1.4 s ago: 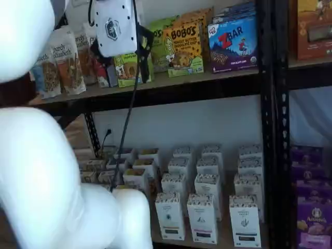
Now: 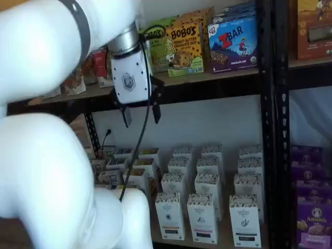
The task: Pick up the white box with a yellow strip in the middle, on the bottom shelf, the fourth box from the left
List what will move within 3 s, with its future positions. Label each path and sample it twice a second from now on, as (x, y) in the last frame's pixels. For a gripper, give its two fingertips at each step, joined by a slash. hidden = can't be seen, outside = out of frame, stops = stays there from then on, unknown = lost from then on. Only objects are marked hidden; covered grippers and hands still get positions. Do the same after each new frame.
gripper: (131, 120)/(157, 117) (135, 139)/(159, 137) (137, 158)/(160, 158) (139, 178)/(160, 178) (145, 188)/(165, 188) (146, 195)/(165, 195) (148, 197)/(166, 197)

